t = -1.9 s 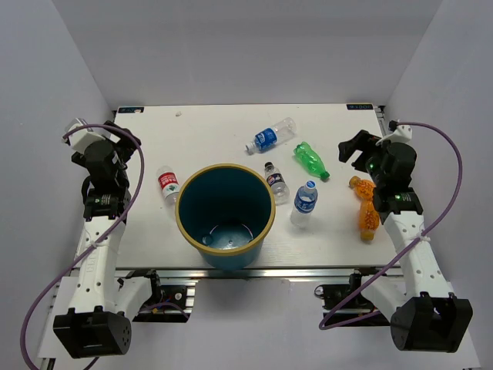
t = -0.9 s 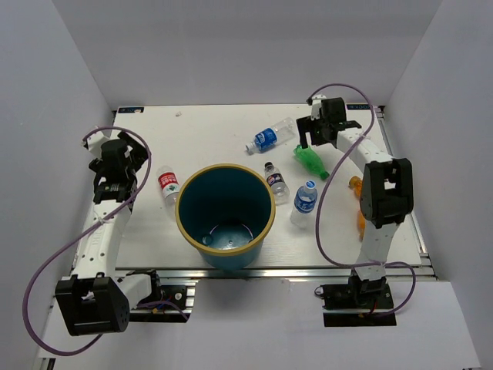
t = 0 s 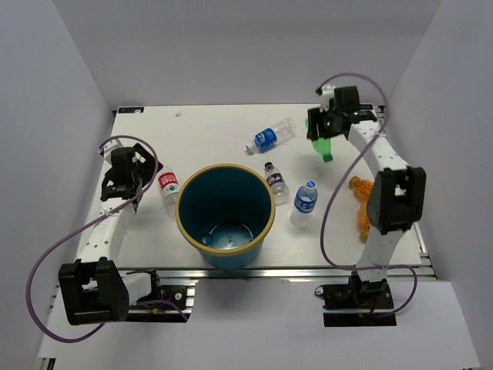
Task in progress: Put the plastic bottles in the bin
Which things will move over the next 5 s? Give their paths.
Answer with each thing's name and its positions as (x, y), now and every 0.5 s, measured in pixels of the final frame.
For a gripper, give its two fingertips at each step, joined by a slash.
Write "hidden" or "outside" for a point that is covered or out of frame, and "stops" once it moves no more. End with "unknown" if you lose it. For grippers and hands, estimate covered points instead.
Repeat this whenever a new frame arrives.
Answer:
green plastic bottle: (320, 139) (248, 149) (229, 203) (217, 235) (218, 239) (220, 241) stops
clear bottle with red label: (169, 188) (169, 188) (169, 187) (160, 152) (191, 134) (234, 193) (227, 228) (220, 232) stops
small clear bottle with black cap: (276, 183) (276, 183) (276, 183) (276, 183) (276, 183) (276, 183) (276, 183) (276, 183) (276, 168) (277, 146) (245, 186)
robot's left gripper: (138, 178)/(156, 162) (157, 189)/(174, 174) (165, 195)/(179, 183) (143, 138)/(152, 130) (197, 126)/(204, 128) (219, 158)/(232, 161) (196, 121)/(218, 119) (135, 150)/(155, 133) (123, 164)/(140, 145) (124, 166)/(141, 148) (132, 170)/(149, 153)
robot's right gripper: (307, 137)/(321, 133) (233, 168)/(235, 148) (225, 198)/(224, 172) (276, 121)/(293, 108) (286, 124)/(303, 116) (284, 129)/(302, 119) (268, 149)/(287, 141) (266, 169)/(285, 161) (266, 176)/(280, 169) (264, 140)/(275, 134) (229, 174)/(230, 156)

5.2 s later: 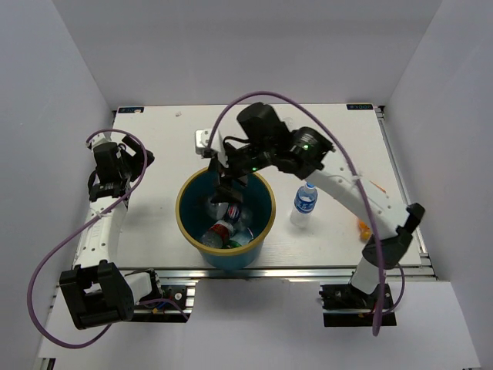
clear bottle with red label: (219, 233) (233, 234) stops
small clear bottle with black cap: (228, 210) (206, 225) (206, 229) stops
clear bottle with blue label: (272, 136) (272, 136) (272, 136) (272, 136) (272, 137) (273, 142) (272, 122) (242, 126) (229, 179) (240, 205) (242, 210)
robot's left gripper: (132, 170)/(149, 153) (133, 169)/(151, 153) (140, 174)/(157, 160) (142, 174)/(160, 160) (144, 175)/(162, 162) (143, 175)/(161, 161) (142, 173)/(161, 160) (142, 173)/(160, 160) stops
robot's right gripper: (211, 200)/(209, 170) (250, 129)/(264, 106) (278, 110)/(300, 105) (271, 117)/(292, 120) (270, 127)/(291, 130) (268, 138)/(286, 142) (264, 124)/(281, 127) (235, 94)/(253, 81) (216, 170)/(228, 147) (275, 144)/(301, 135) (292, 188)/(317, 183)

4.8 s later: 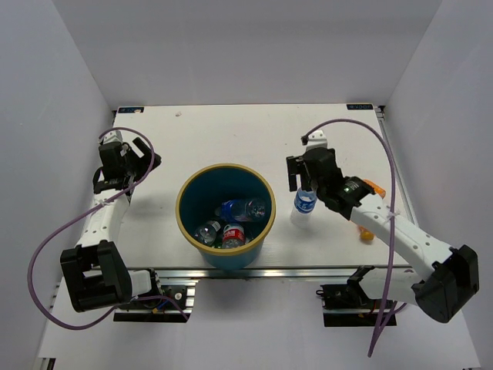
clear bottle with blue label: (303, 204) (302, 201) (276, 142) (232, 191) (226, 197) stops
orange bottle: (367, 189) (367, 189) (367, 189) (367, 189) (367, 189) (367, 189) (365, 186) (313, 139) (247, 165) (219, 228) (217, 230)
robot's left gripper: (140, 170)/(158, 157) (140, 170)/(158, 157) (139, 170)/(157, 156) (138, 170)/(157, 156) (137, 154)/(156, 142) (146, 147)/(164, 136) (144, 142)/(162, 131) (143, 144)/(161, 132) (138, 148)/(157, 136) (137, 151)/(156, 139) (150, 147)/(167, 138)
robot's right gripper: (292, 177)/(318, 172) (296, 187)/(310, 184) (279, 120)/(293, 112) (230, 167)/(239, 145) (317, 119)/(339, 117) (359, 184)/(381, 173) (361, 202)/(372, 196) (310, 144)/(323, 129) (242, 186)/(238, 160) (230, 204)/(230, 174) (328, 134)/(356, 129)

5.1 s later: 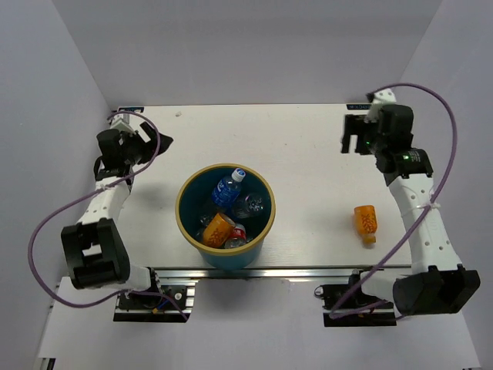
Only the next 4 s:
orange bottle: (366, 224) (365, 224) (361, 221) (347, 195) (287, 154) (217, 187) (209, 208) stops
robot's left gripper: (155, 147)/(172, 139) (199, 148)/(214, 146) (198, 149)/(213, 148) (195, 151)/(211, 149) (189, 152)/(207, 150) (187, 154)/(205, 151) (185, 155)/(204, 152) (184, 158)/(203, 155) (182, 165)/(201, 160)
robot's right gripper: (343, 140)/(372, 138) (356, 201)/(382, 203) (352, 223)/(368, 225) (339, 190)/(357, 191) (282, 147)/(290, 127) (217, 207)/(211, 182) (246, 174)/(248, 144) (312, 172)/(334, 170) (328, 175)/(350, 182)

